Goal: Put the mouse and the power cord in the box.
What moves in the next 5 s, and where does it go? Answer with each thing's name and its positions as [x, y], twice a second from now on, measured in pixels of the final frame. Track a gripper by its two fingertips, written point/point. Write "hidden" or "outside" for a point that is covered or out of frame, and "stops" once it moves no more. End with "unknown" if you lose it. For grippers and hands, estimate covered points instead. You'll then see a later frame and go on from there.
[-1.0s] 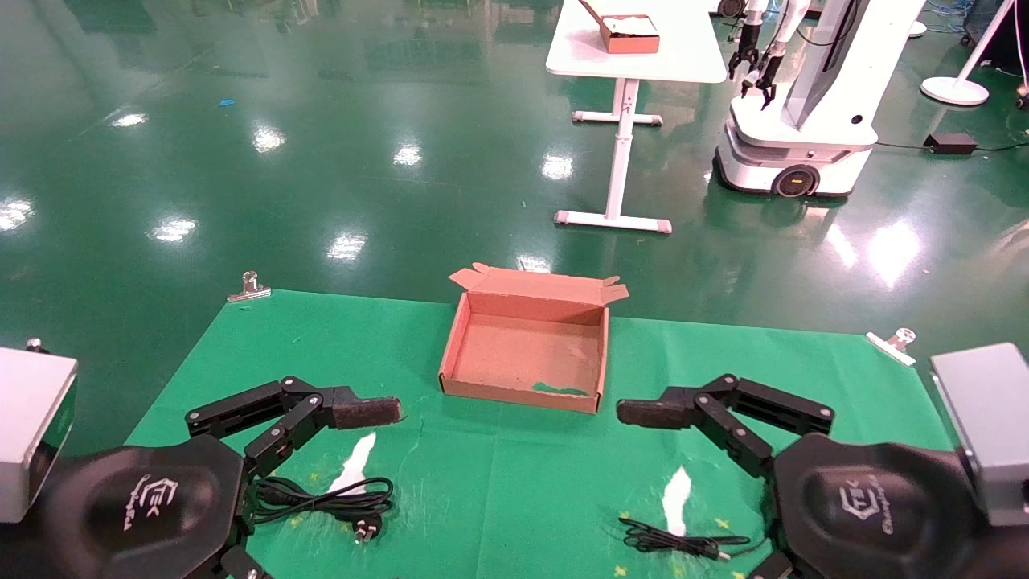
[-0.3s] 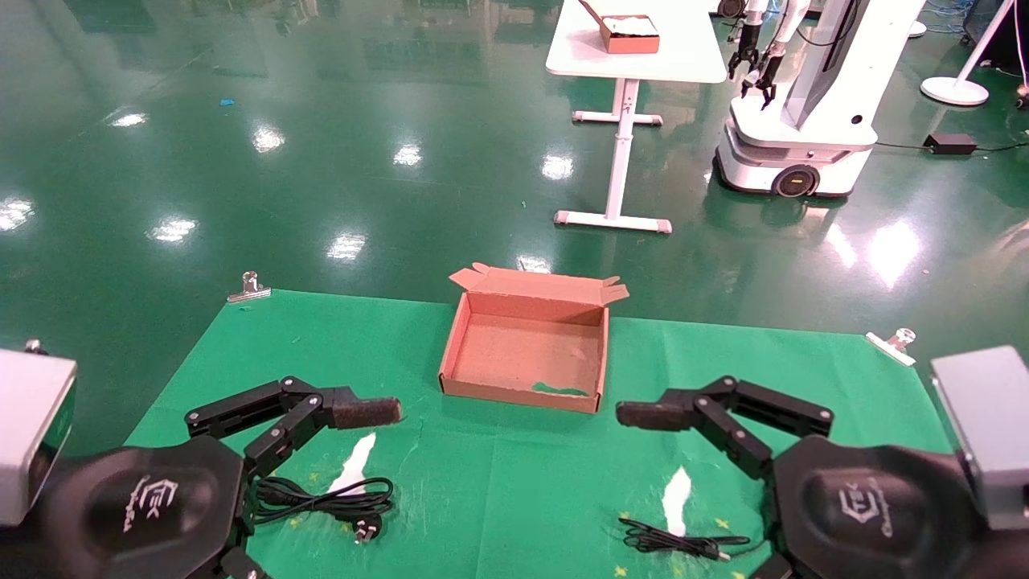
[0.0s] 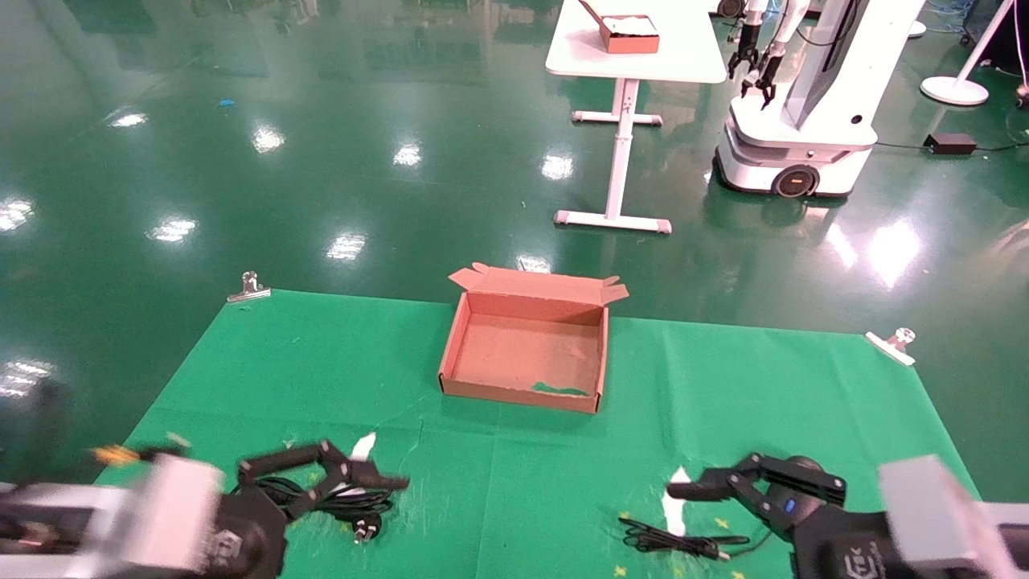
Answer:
black coiled power cord: [320, 503] [320, 503] [320, 503] [320, 503] [320, 503] [344, 438] [383, 330] [354, 228] [304, 267] [372, 300] [523, 307]
black wired mouse: [788, 492] [788, 492] [788, 492] [788, 492] [788, 492] [757, 456] [705, 397] [521, 316] [514, 336] [545, 350] [550, 346]
robot's left gripper: outside/[399, 496] [346, 539]/[357, 468] [305, 533]/[317, 468] [303, 532]/[315, 472] [310, 523]/[318, 481] [318, 506]/[320, 491] [373, 394]/[371, 385] [368, 242]/[364, 234] [295, 284]/[292, 276] [394, 305]/[392, 297] [520, 346]/[520, 338]
robot's right gripper: outside/[675, 478] [711, 554]/[711, 481] [706, 548]/[699, 480] [708, 548]/[701, 486] [699, 535]/[696, 496] [694, 517]/[693, 504] [699, 375]/[700, 369] [568, 255]/[569, 249] [562, 318]/[563, 314] [606, 288]/[608, 280] [754, 217]/[763, 184]

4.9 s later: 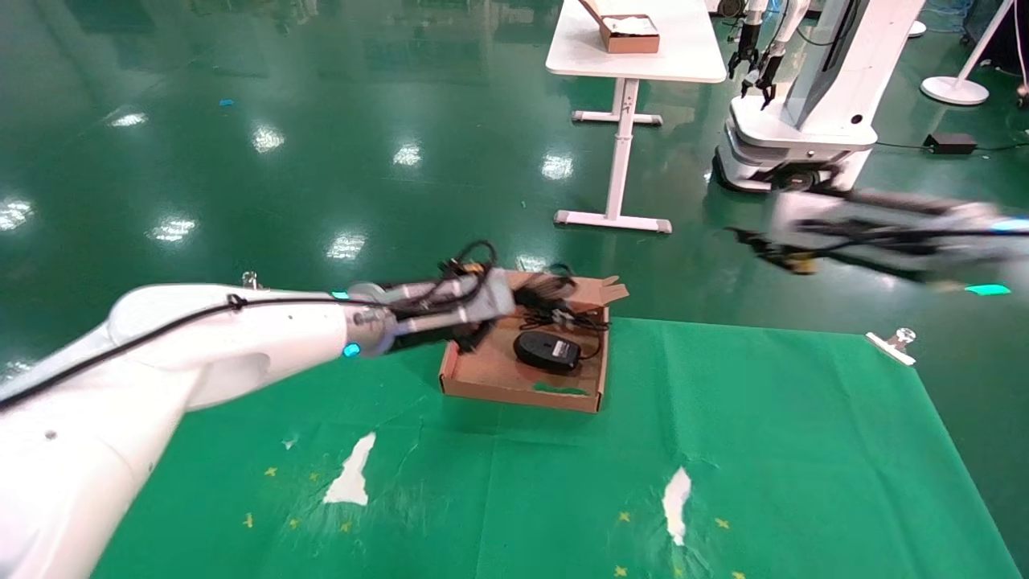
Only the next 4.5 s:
black coiled power cord: [518, 309] [543, 302] [536, 328] [529, 354] [524, 370] stops
robot's left gripper: [505, 338]/[504, 330] [534, 311]/[533, 303] [534, 307]/[531, 294] [536, 356]/[523, 321] [515, 394]/[490, 333] [462, 454]/[440, 363] [390, 572]/[388, 429] outside/[384, 436] [386, 577]/[385, 433] [387, 576]/[386, 432]
robot's right gripper: [723, 225]/[730, 200] [817, 226]/[836, 161] [811, 238]/[837, 156] [762, 263]/[793, 179] [710, 312]/[741, 224] [664, 398]/[687, 297] [629, 540]/[639, 405] [626, 570]/[633, 425] [627, 558]/[635, 417] [628, 554]/[636, 415]

